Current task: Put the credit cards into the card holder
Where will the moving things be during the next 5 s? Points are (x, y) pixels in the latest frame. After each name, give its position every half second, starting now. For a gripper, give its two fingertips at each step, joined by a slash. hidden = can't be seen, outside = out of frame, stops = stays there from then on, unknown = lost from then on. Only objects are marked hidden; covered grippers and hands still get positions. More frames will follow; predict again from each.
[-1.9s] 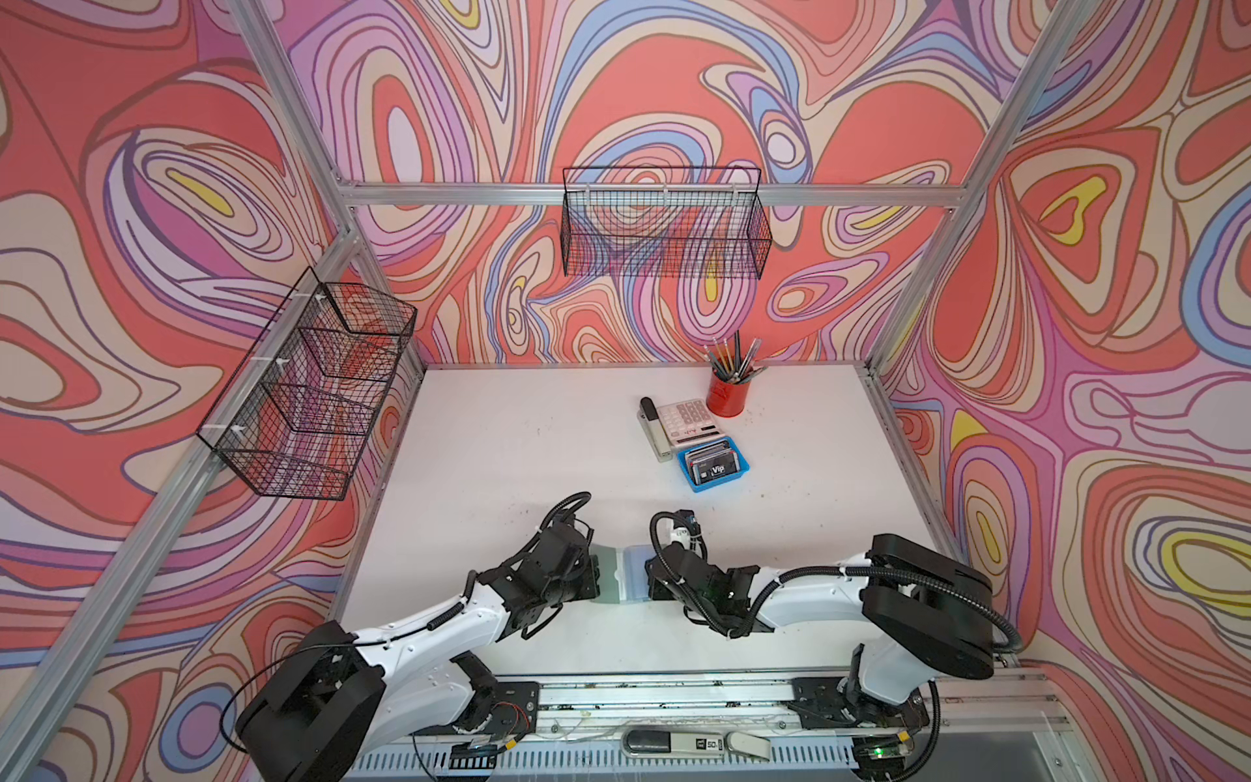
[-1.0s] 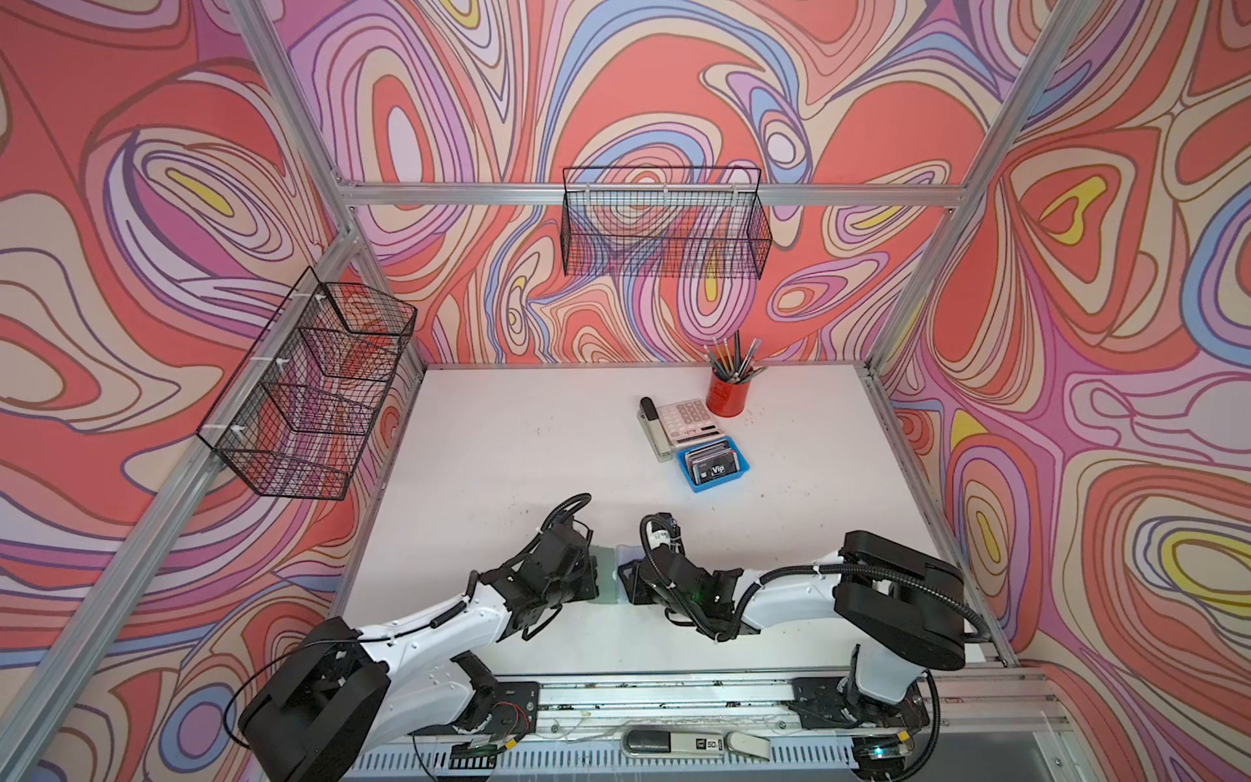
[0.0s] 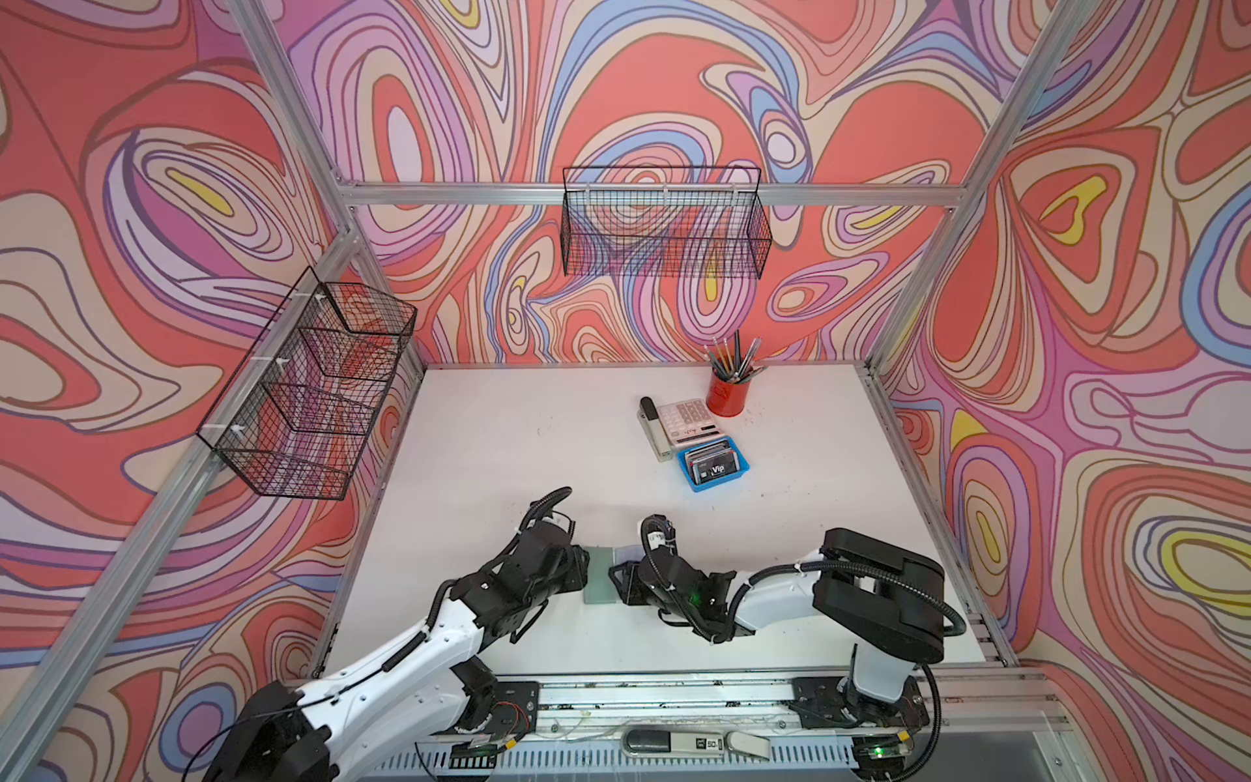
robot's left gripper: (568, 558)/(588, 554) (602, 535)/(613, 533) (627, 542)/(631, 541) (625, 548)/(626, 547) (622, 548)/(623, 548) (621, 549)/(622, 548) (597, 515)/(608, 512) (547, 537)/(563, 531) (518, 544)/(545, 537) (491, 545)/(525, 535) (488, 549)/(522, 539)
robot's right gripper: (610, 572)/(621, 573) (611, 573)/(622, 573) (612, 573)/(622, 573) (613, 572)/(625, 572) (628, 572)/(641, 573) (625, 571)/(639, 572) (601, 561)/(616, 562) (579, 566)/(593, 565) (597, 538)/(617, 536) (718, 472)/(743, 481) (758, 464)/(775, 472)

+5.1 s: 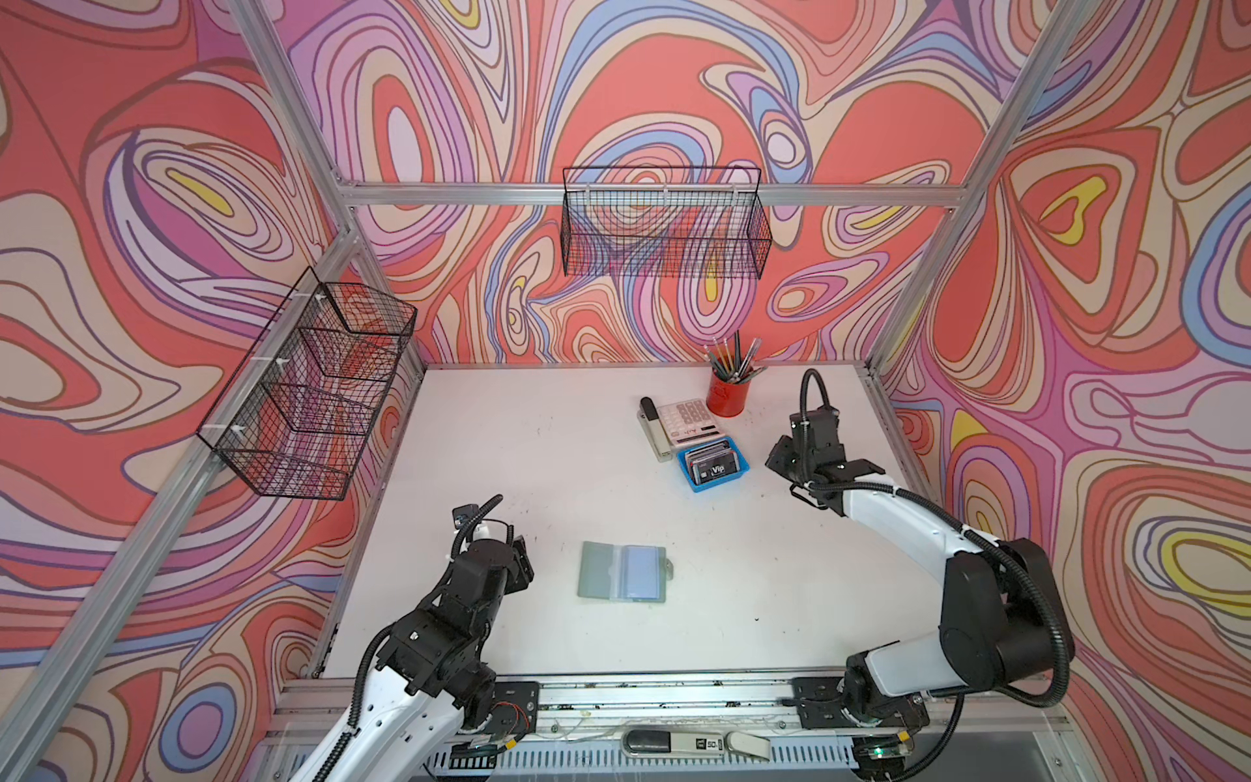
blue card tray: (711, 463) (711, 463) (711, 463) (711, 463) (711, 463) (702, 467) (679, 475) (661, 481) (661, 483) (661, 497) (662, 500)
robot's right gripper: (773, 449)/(792, 460) (757, 436)/(769, 443) (752, 457)/(762, 462) (736, 482)/(744, 486) (756, 436)/(762, 440) (737, 460)/(740, 462) (685, 483)/(688, 485) (652, 447)/(684, 446) (646, 467)/(676, 459) (666, 492)/(691, 490) (670, 491)/(706, 486)

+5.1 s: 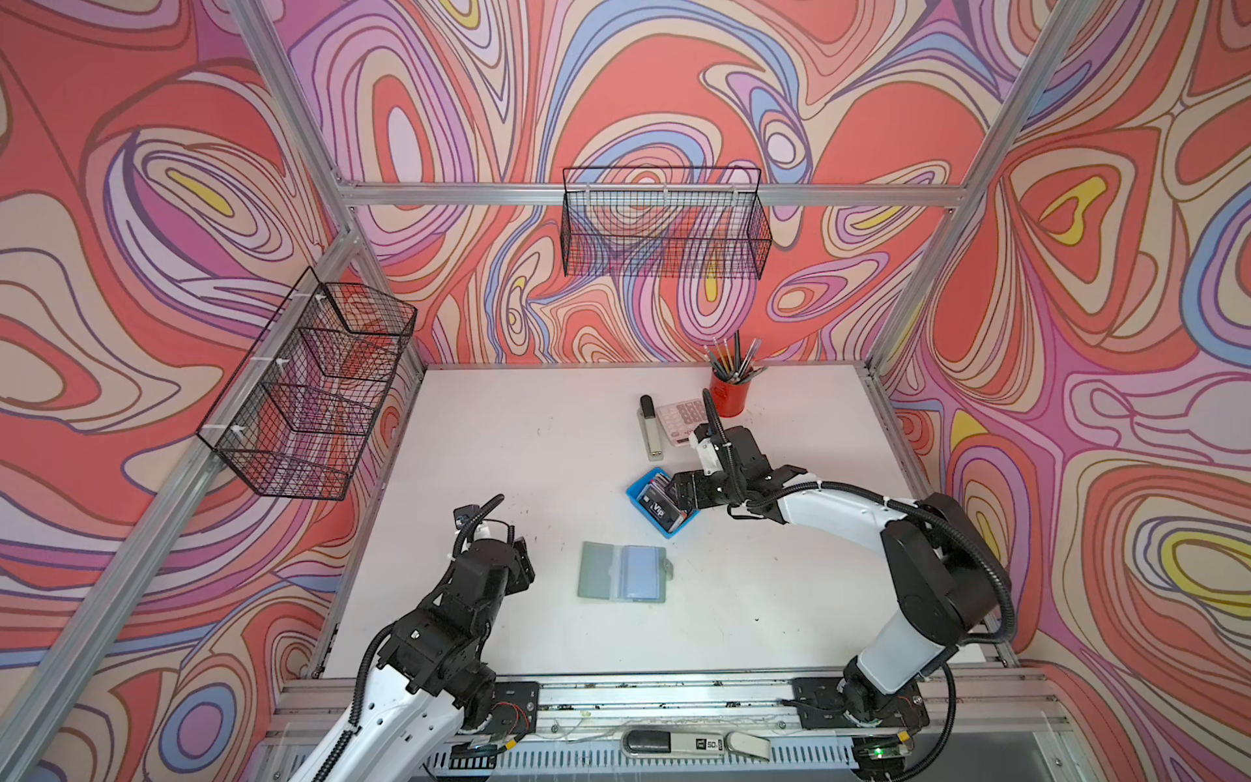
blue card tray: (663, 500) (663, 500) (696, 493) (708, 493) (707, 495) (706, 495) (702, 495) stops
robot's right gripper: (665, 491)/(701, 485) (656, 505)/(686, 496) (688, 501)/(718, 500) (701, 494)/(734, 494) (699, 495)/(729, 493) (698, 494)/(729, 493) (699, 494)/(725, 493) stops

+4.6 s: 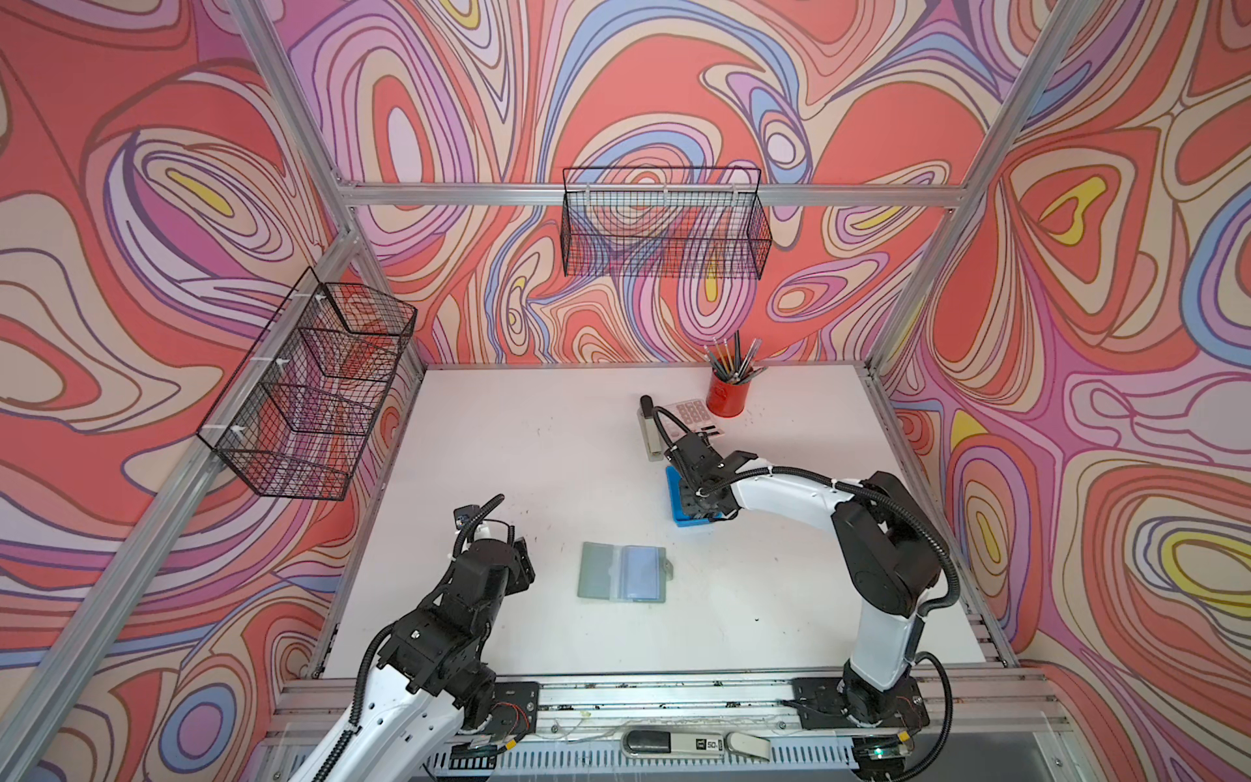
pale credit card: hidden hidden hidden hidden hidden (690, 483) (692, 483) (700, 480) (703, 486) (693, 509) (682, 526)
robot's left gripper: (488, 550)/(523, 540) (488, 550)/(523, 540) (488, 550)/(523, 540) (488, 550)/(523, 540) (488, 550)/(523, 540) (488, 550)/(523, 540) (488, 550)/(523, 540) (488, 550)/(523, 540) (490, 554)/(525, 543) (546, 573)/(573, 565) (565, 599)/(593, 594)
robot's right gripper: (691, 497)/(715, 494) (693, 495)/(715, 491) (683, 495)/(700, 493) (677, 492)/(694, 493) (673, 494)/(692, 496) (677, 485)/(696, 486) (688, 485)/(701, 486) (702, 484)/(702, 484) (726, 473)/(726, 473) (664, 548)/(664, 548) (661, 571)/(661, 571)

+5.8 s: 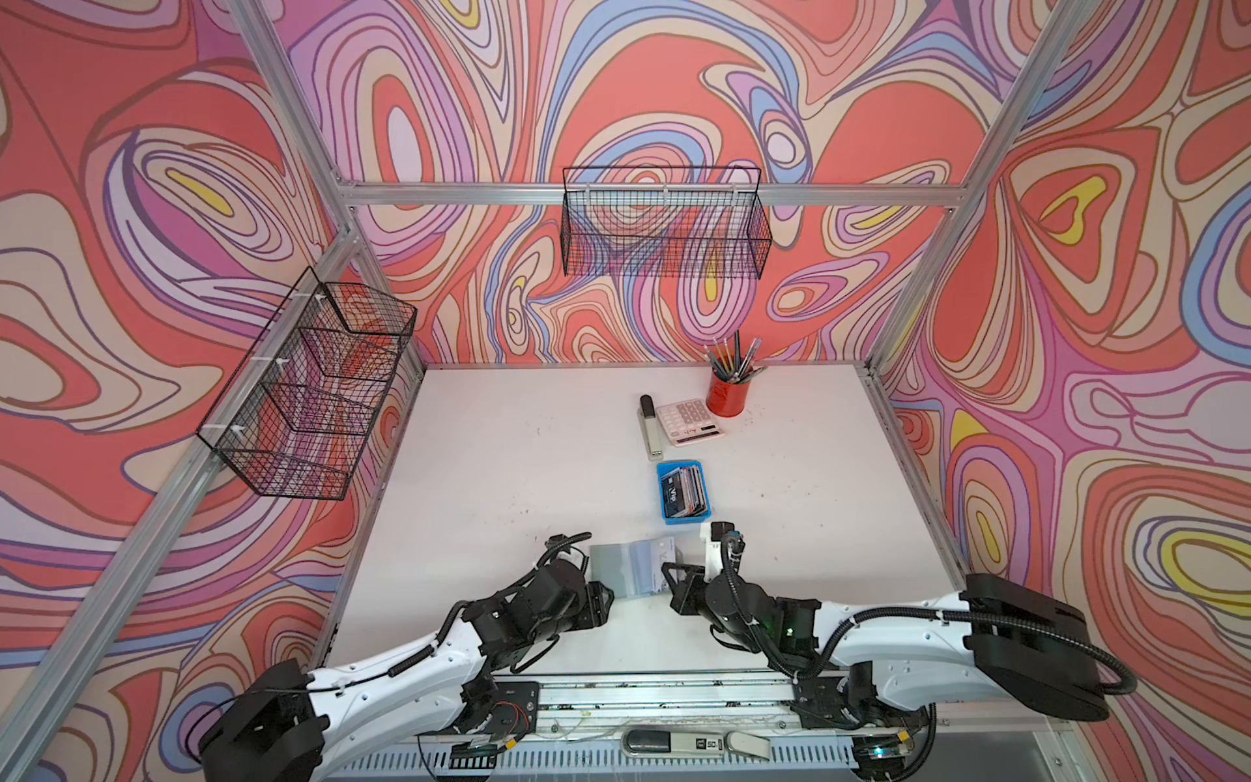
pale credit card: (665, 553) (647, 553) (639, 555) (639, 559) (643, 559) (637, 559) stops
robot's left gripper: (583, 599)/(612, 594) (571, 576)/(599, 572) (576, 572)/(600, 568) (586, 579)/(598, 577) (590, 581)/(598, 579) (592, 580)/(598, 579) (592, 580)/(595, 580) stops
robot's right gripper: (663, 566)/(663, 566) (645, 560)/(645, 560) (638, 563)/(638, 563) (643, 567)/(643, 567) (646, 565)/(646, 565) (637, 565)/(637, 565) stops

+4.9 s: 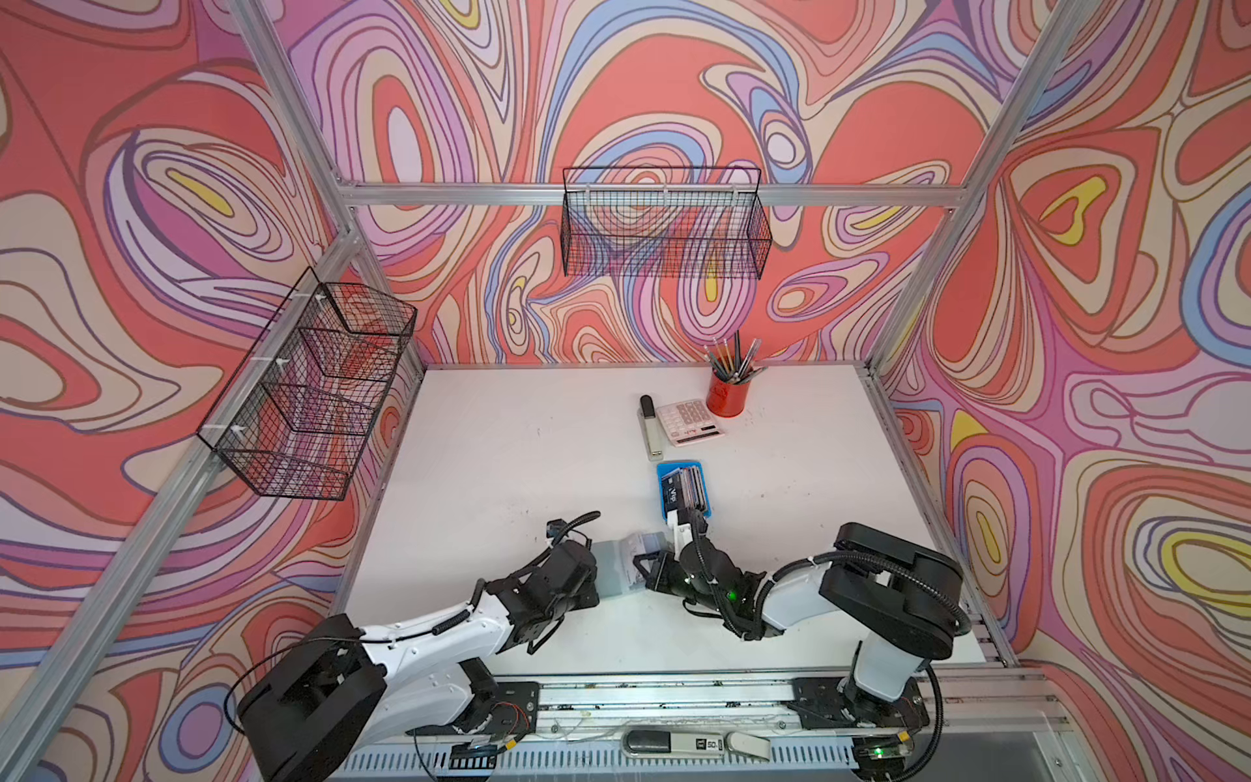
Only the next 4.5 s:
robot's left gripper: (588, 578)/(588, 578) (588, 579)/(588, 579) (587, 580)/(587, 580) (587, 580)/(587, 580) (587, 580)/(587, 580) (588, 580)/(588, 580) (589, 580)/(589, 580) (594, 580)/(594, 580) (602, 577)/(604, 576) (614, 567)/(615, 567)
robot's right gripper: (635, 559)/(635, 559) (632, 563)/(632, 563) (624, 567)/(624, 567) (621, 568)/(621, 568) (620, 567)/(620, 567) (617, 565)/(622, 568) (619, 551)/(637, 557) (625, 544)/(653, 548) (632, 535)/(666, 535) (627, 541)/(647, 540)

